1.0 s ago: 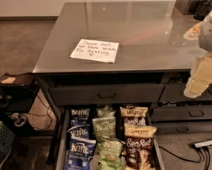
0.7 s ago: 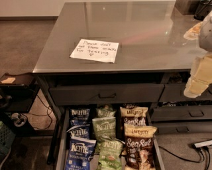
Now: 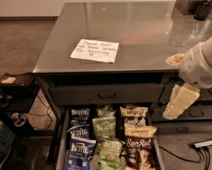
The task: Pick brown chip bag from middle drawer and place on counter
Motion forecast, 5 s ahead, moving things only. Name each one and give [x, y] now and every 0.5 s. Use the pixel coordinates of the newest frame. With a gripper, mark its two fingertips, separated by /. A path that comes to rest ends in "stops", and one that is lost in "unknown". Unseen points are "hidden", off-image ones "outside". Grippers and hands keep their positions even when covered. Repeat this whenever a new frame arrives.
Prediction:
robot gripper: [166, 61]/[167, 117] [148, 82]/[147, 134] [136, 99]/[133, 147] [130, 110]/[126, 156] [131, 112]/[128, 156] [132, 113]/[134, 154] [133, 115]/[137, 152] [137, 118]/[142, 151] [142, 123]/[146, 149] [144, 132]/[146, 144] [143, 134]/[144, 141]

